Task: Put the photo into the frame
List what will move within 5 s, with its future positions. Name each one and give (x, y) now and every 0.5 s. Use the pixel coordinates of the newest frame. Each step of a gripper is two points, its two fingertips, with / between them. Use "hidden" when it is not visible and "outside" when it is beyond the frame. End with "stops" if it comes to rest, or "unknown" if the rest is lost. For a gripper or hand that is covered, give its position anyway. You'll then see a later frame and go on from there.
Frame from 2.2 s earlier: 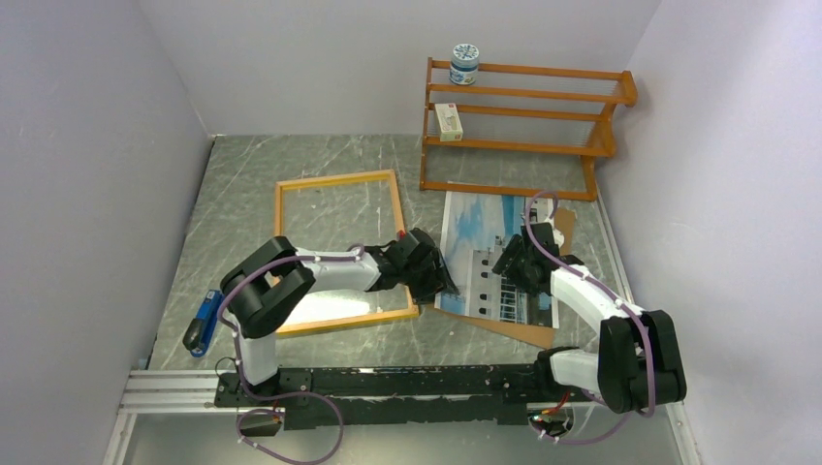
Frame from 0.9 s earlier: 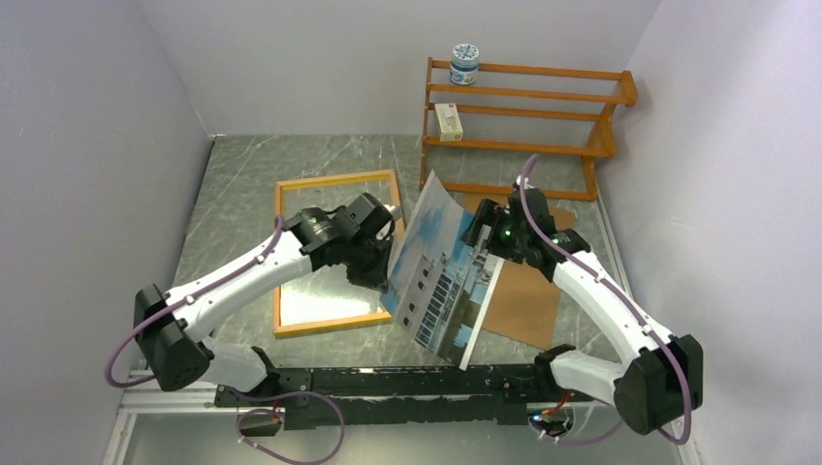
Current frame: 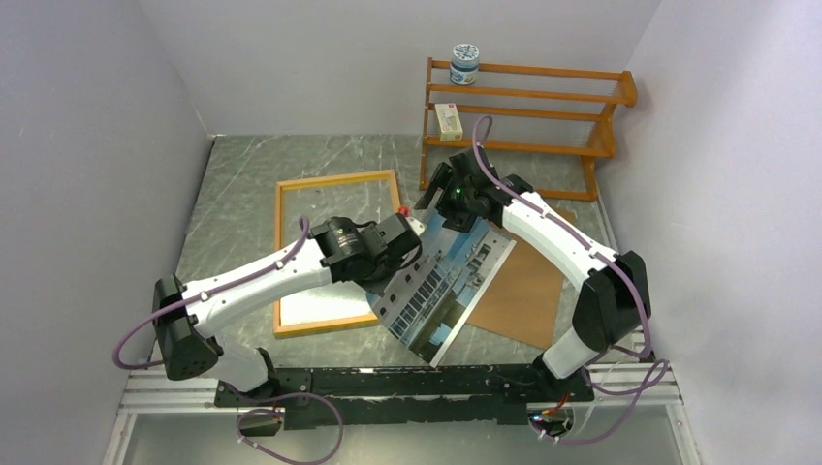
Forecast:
photo of a building: (439, 280) (447, 281) (445, 261) (427, 226) (383, 191) (374, 214) (366, 239) (347, 247) (341, 249) stops
robot's left gripper: (375, 283)/(375, 283) (384, 285)/(384, 285) (383, 276)/(413, 302) (367, 226)/(405, 241) (272, 205)/(308, 187) (226, 233)/(258, 206) (242, 257)/(272, 231) (244, 264)/(269, 237) (248, 266)/(271, 239) stops
robot's right gripper: (417, 207)/(444, 223) (426, 215)/(437, 221) (440, 211)/(441, 211) (438, 190)/(438, 190) (387, 169)/(387, 169) (373, 177)/(374, 177) (402, 214)/(402, 215) (386, 216)/(386, 217) (372, 221)/(374, 221) stops

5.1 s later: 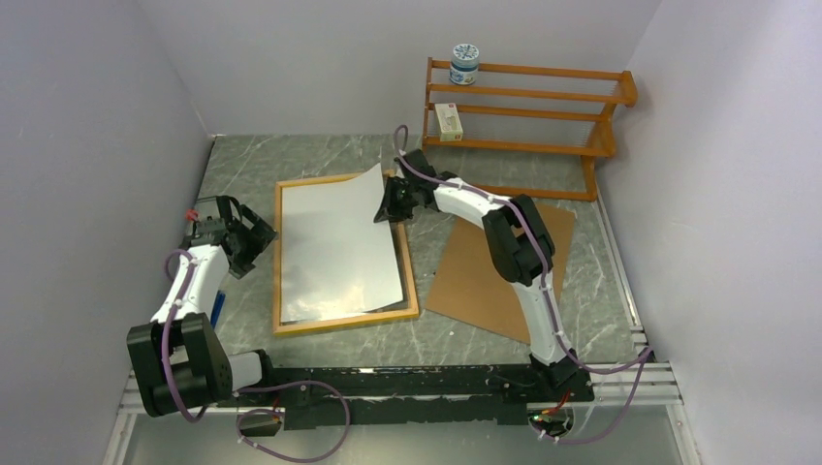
brown backing board: (501, 268) (501, 268) (501, 268) (501, 268) (501, 268) (500, 267) (499, 266) (496, 267) (486, 271) (471, 273) (460, 273)
robot's left gripper: (253, 264)/(276, 237) (255, 260)/(278, 233) (288, 245)/(314, 225) (392, 243)/(422, 239) (425, 255)/(454, 255) (436, 262)/(459, 257) (439, 263)/(452, 259) (441, 259)/(452, 256) (424, 275)/(437, 272) (413, 283)/(427, 280) (394, 280)/(422, 276)
robot's right gripper: (375, 221)/(376, 221) (378, 220)/(393, 224) (451, 206)/(473, 212) (527, 262)/(552, 283) (547, 282)/(567, 310) (541, 277)/(556, 306) (541, 276)/(555, 303) (542, 282)/(555, 309) (533, 287)/(545, 313) (525, 288)/(536, 313) (507, 289)/(521, 312)

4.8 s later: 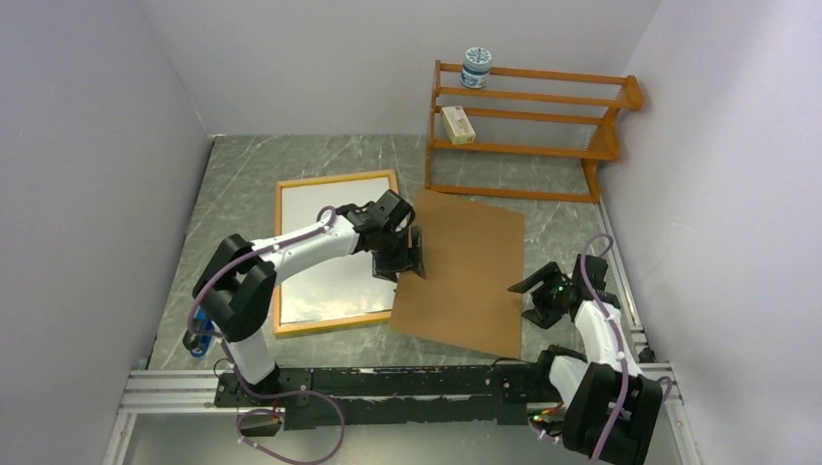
brown backing board: (461, 272) (457, 274) (457, 274) (456, 273) (455, 270) (458, 265) (463, 261) (445, 250) (397, 215) (365, 198) (349, 199)
robot's left gripper: (399, 280)/(425, 277) (382, 272)/(413, 267) (390, 268)/(416, 264) (398, 268)/(421, 263) (397, 268)/(410, 264) (405, 255)/(416, 251) (426, 253)/(429, 251) (414, 245)/(415, 245) (369, 224)/(369, 224) (343, 195)/(343, 195) (338, 181)/(338, 181)
robot's right gripper: (510, 289)/(522, 312) (520, 283)/(535, 306) (516, 276)/(533, 297) (504, 271)/(519, 291) (502, 269)/(515, 289) (504, 269)/(518, 288) (506, 269)/(520, 287) (504, 270)/(525, 290) (478, 226)/(506, 239) (403, 165)/(436, 170) (359, 140)/(394, 147)

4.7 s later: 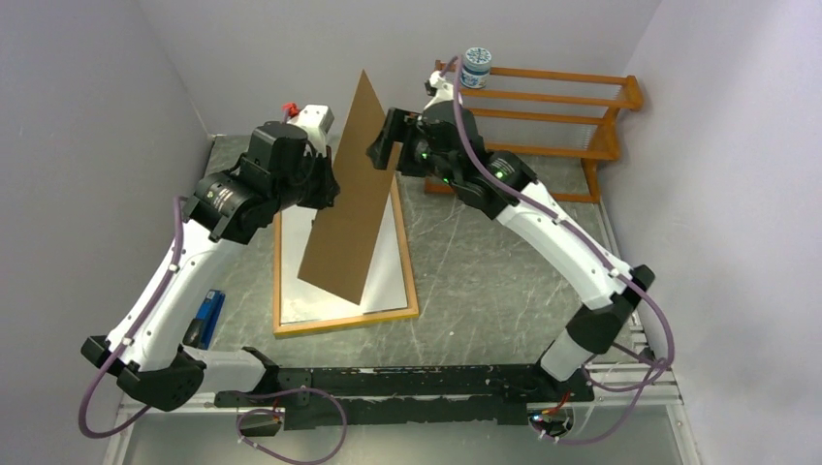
brown backing board: (352, 195) (346, 203) (343, 209) hidden (345, 171) (352, 179) (351, 177) (352, 166) (364, 166) (377, 184) (386, 207)
robot's left gripper: (339, 187)/(339, 187) (340, 183)/(340, 183) (344, 185)/(344, 185) (344, 178)/(344, 178) (337, 171)/(359, 189) (336, 191)/(374, 209) (356, 213)/(392, 227) (336, 235)/(373, 249) (333, 248)/(366, 264) (298, 212)/(339, 211) (261, 210)/(292, 190)
robot's right gripper: (371, 150)/(406, 155) (351, 140)/(385, 148) (339, 139)/(370, 150) (348, 149)/(364, 156) (355, 150)/(356, 151) (381, 161)/(381, 161) (376, 157)/(377, 157) (377, 154)/(378, 154) (393, 148)/(394, 148) (421, 173)/(421, 173) (428, 185)/(428, 185)

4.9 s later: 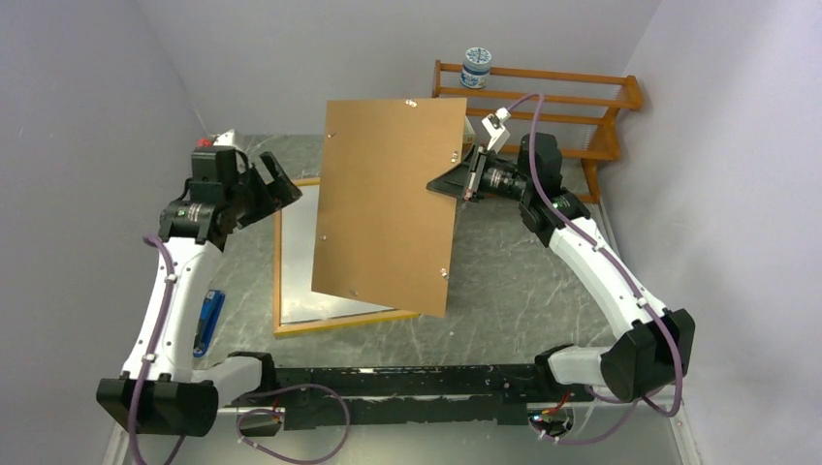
brown backing board: (388, 204) (370, 232) (350, 235) (342, 236) (339, 239) (339, 239) (341, 241) (344, 245) (347, 249) stops
robot's left gripper: (266, 209)/(299, 191) (248, 253)/(266, 223) (251, 257)/(267, 230) (265, 261)/(274, 245) (271, 255)/(278, 242) (273, 255)/(281, 241) (275, 254)/(283, 242) (275, 255)/(284, 241) (274, 260)/(287, 239) (276, 263)/(292, 239) (281, 261)/(297, 239)
robot's right gripper: (428, 185)/(429, 185) (406, 203)/(406, 204) (379, 197)/(379, 197) (369, 200)/(370, 200) (367, 205)/(367, 206) (366, 205)/(366, 205) (367, 206)/(368, 207) (367, 209)/(379, 217) (372, 211)/(394, 217) (399, 214)/(427, 217) (409, 244)/(434, 245)

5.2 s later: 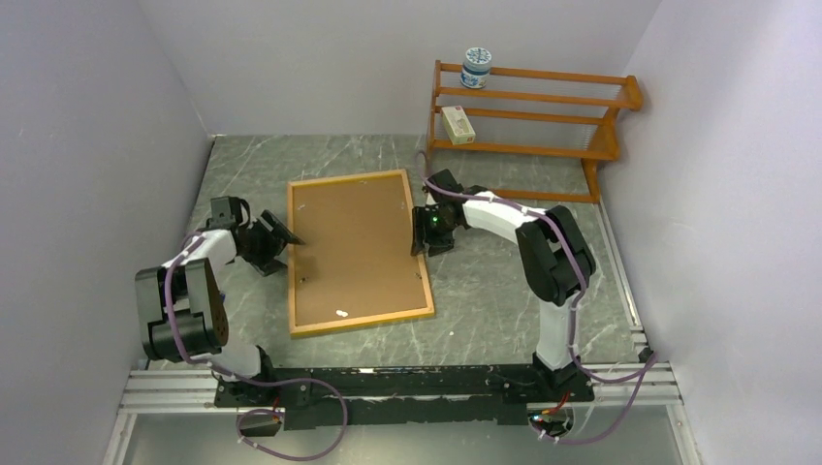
robot's left gripper: (287, 265)/(303, 243) (294, 278)/(311, 255) (299, 284)/(316, 261) (305, 286)/(321, 262) (294, 282)/(313, 258) (278, 300)/(300, 273) (294, 299)/(314, 273) (295, 299)/(315, 274) (301, 294)/(315, 275) stops
robot's right gripper: (412, 254)/(428, 254) (424, 275)/(441, 274) (422, 279)/(439, 278) (417, 289)/(436, 285) (416, 292)/(436, 288) (419, 289)/(439, 286) (414, 294)/(435, 289) (420, 293)/(442, 288) (430, 288)/(449, 284) stops

